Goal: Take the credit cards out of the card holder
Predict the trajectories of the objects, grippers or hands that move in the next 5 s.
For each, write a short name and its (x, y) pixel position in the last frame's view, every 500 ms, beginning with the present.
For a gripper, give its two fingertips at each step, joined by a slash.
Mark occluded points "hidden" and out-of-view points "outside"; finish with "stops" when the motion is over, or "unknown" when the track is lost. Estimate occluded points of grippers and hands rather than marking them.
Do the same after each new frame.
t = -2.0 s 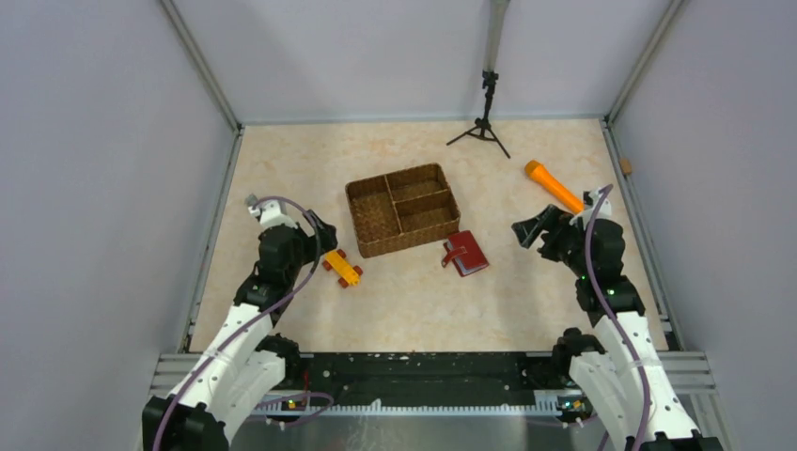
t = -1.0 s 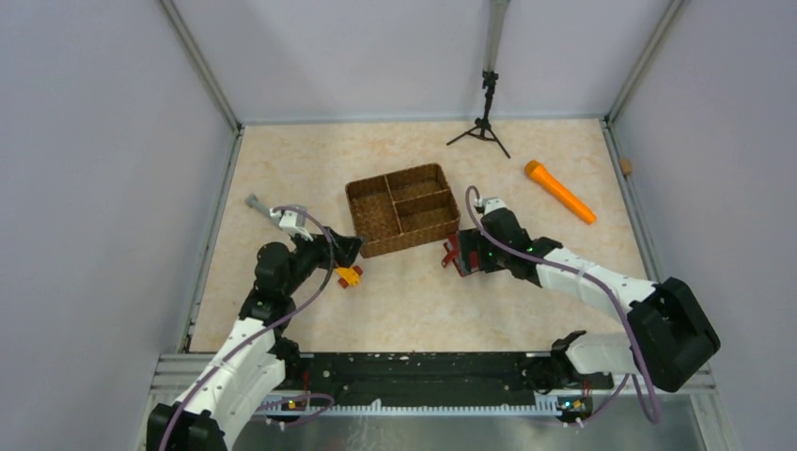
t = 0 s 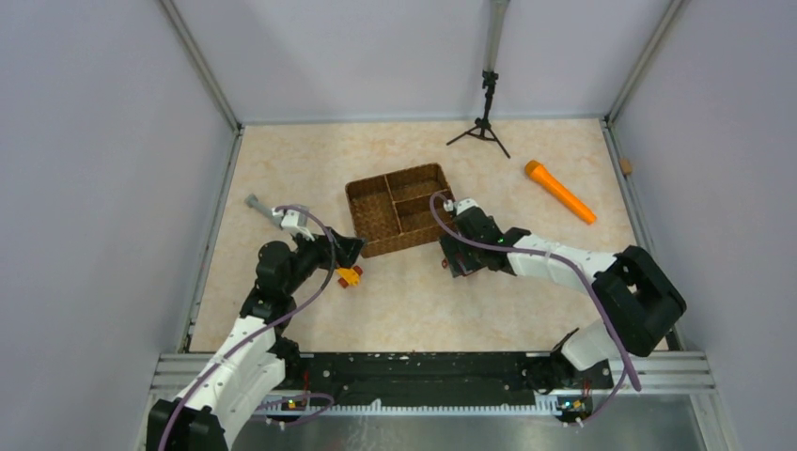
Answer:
red card holder: (466, 253) (465, 251) (458, 247) (440, 230) (430, 209) (421, 205) (413, 202) (410, 201) (414, 204) (413, 211) (421, 227)
robot's left gripper: (340, 237)/(365, 239) (340, 238)/(365, 239) (344, 238)/(368, 242) (374, 252)/(388, 256) (384, 248)/(389, 244) (391, 245)/(391, 235) (403, 235)/(397, 222) (412, 228)/(401, 216) (406, 220)/(398, 213) (404, 218)/(404, 216) (406, 235)/(408, 235)
robot's right gripper: (455, 265)/(484, 253) (466, 258)/(473, 255) (473, 238)/(473, 238) (457, 229)/(457, 229) (446, 205)/(446, 205) (435, 198)/(435, 198) (432, 196)/(432, 196) (431, 197)/(431, 197) (438, 201)/(438, 201) (432, 213)/(432, 213) (419, 232)/(437, 235)

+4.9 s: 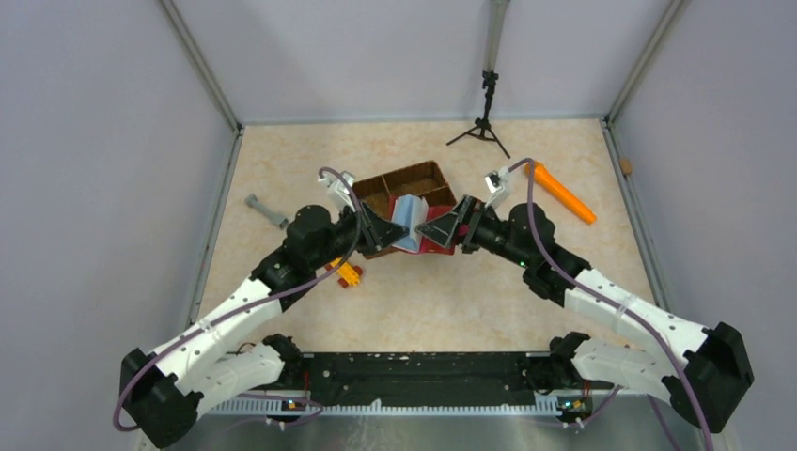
red card holder: (421, 225) (423, 238) (426, 249) (430, 255) (432, 258) (437, 259) (435, 260) (433, 260) (429, 259) stops
robot's left gripper: (405, 230)/(407, 230) (402, 246)/(404, 246) (407, 247)/(410, 247) (409, 247)/(414, 248) (409, 251)/(409, 251) (413, 251)/(413, 251) (415, 250)/(415, 250) (413, 249)/(413, 249) (413, 258)/(422, 256) (411, 260)/(412, 260) (413, 256)/(414, 256)
robot's right gripper: (419, 227)/(436, 230) (422, 242)/(444, 244) (429, 245)/(436, 246) (438, 249)/(438, 249) (427, 250)/(442, 251) (420, 262)/(435, 260) (428, 266)/(432, 265) (441, 261)/(443, 260) (438, 261)/(439, 261) (442, 257)/(464, 257) (451, 251)/(456, 250)

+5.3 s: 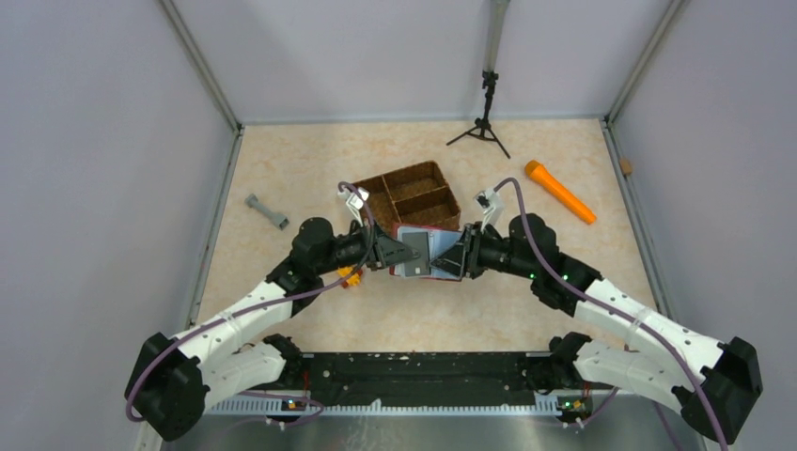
black credit card: (416, 253) (416, 251) (414, 249) (421, 245) (423, 245) (425, 245) (426, 245) (428, 245) stops
robot's right gripper: (431, 262)/(436, 260) (427, 259)/(429, 259) (427, 260)/(427, 260) (436, 253)/(436, 253) (442, 251)/(442, 251) (442, 252)/(443, 252) (437, 252)/(437, 252) (440, 252)/(440, 252) stops

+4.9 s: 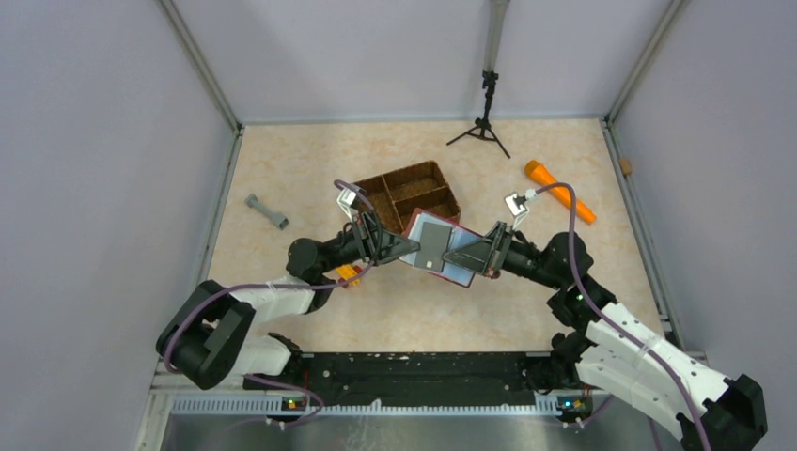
red card holder: (441, 247) (441, 247) (441, 248) (443, 250) (443, 251) (443, 249) (441, 245) (413, 227) (367, 207) (337, 203) (330, 205)
black credit card: (433, 247) (436, 247) (438, 249) (437, 251) (437, 251) (439, 249) (441, 247) (450, 240) (452, 219) (437, 203) (412, 207)
robot's left gripper: (419, 244)/(419, 244) (416, 242)/(416, 242) (415, 243)/(415, 243) (420, 248)/(419, 247) (424, 252)/(424, 251) (422, 247)/(422, 247) (423, 246)/(423, 246) (390, 226)/(390, 226) (347, 202)/(347, 202) (321, 206)/(321, 206) (304, 209)/(304, 209)
robot's right gripper: (445, 254)/(445, 254) (450, 253)/(450, 253) (453, 254)/(453, 254) (450, 256)/(450, 256) (449, 256)/(449, 256) (453, 255)/(453, 255) (446, 251)/(447, 251) (456, 251)/(456, 251) (451, 222)/(451, 222) (432, 202)/(432, 202) (388, 194)/(388, 194)

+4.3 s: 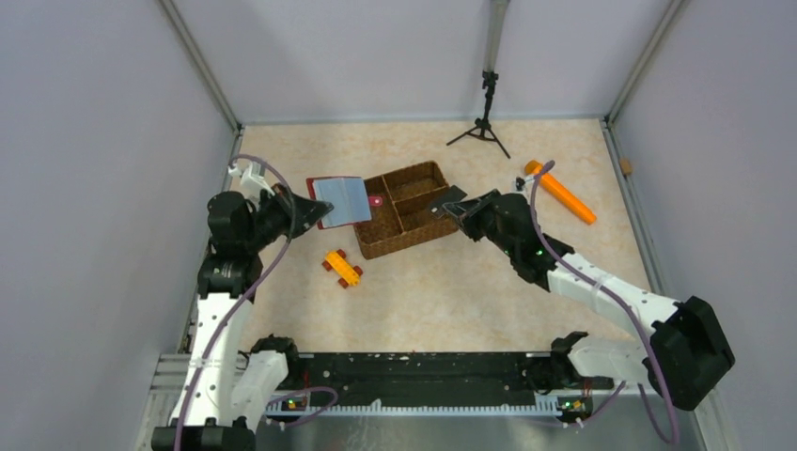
red card holder: (340, 202) (333, 204) (325, 207) (321, 210) (337, 214) (356, 223) (381, 228) (391, 223) (400, 223) (402, 236) (405, 249)
black credit card: (447, 202) (422, 205) (397, 209) (375, 212) hidden hidden hidden hidden hidden hidden (365, 216)
robot's left gripper: (330, 205)/(330, 205) (305, 207)/(306, 206) (307, 211)/(307, 211) (311, 214)/(311, 214) (323, 217)/(323, 217) (341, 228)/(341, 228) (363, 232)/(363, 232) (370, 227)/(370, 227) (376, 229)/(376, 229) (377, 232)/(377, 232) (380, 240)/(380, 240)
robot's right gripper: (446, 206)/(446, 206) (395, 189)/(395, 189) (382, 207)/(382, 207) (371, 216)/(378, 215) (393, 215)/(403, 213) (411, 243)/(432, 234) (413, 239)/(424, 234) (414, 244)/(423, 241) (418, 236)/(418, 236) (420, 241)/(420, 241) (430, 253)/(449, 251)

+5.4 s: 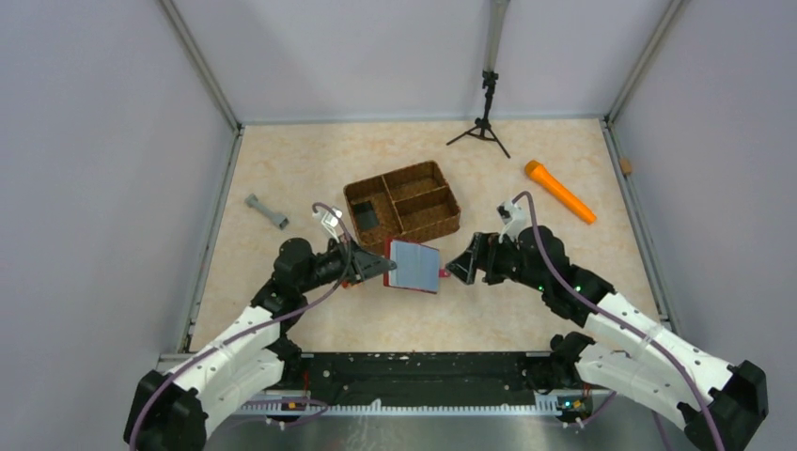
red card holder: (412, 267) (428, 279) (432, 281) (434, 279) (435, 278) (436, 278) (436, 277) (437, 273) stops
robot's left gripper: (395, 264)/(395, 264) (414, 277)/(414, 277) (415, 280)/(415, 280) (419, 276)/(419, 276) (420, 275)/(420, 275) (421, 275)/(421, 275) (421, 274)/(421, 274) (423, 270)/(423, 270) stops
robot's right gripper: (448, 266)/(471, 263) (443, 285)/(468, 281) (422, 291)/(446, 286) (423, 286)/(435, 283) (440, 288)/(466, 284) (434, 279)/(459, 274) (432, 272)/(459, 266) (422, 283)/(445, 276) (432, 280)/(442, 277) (444, 279)/(462, 276) (461, 270)/(485, 268)

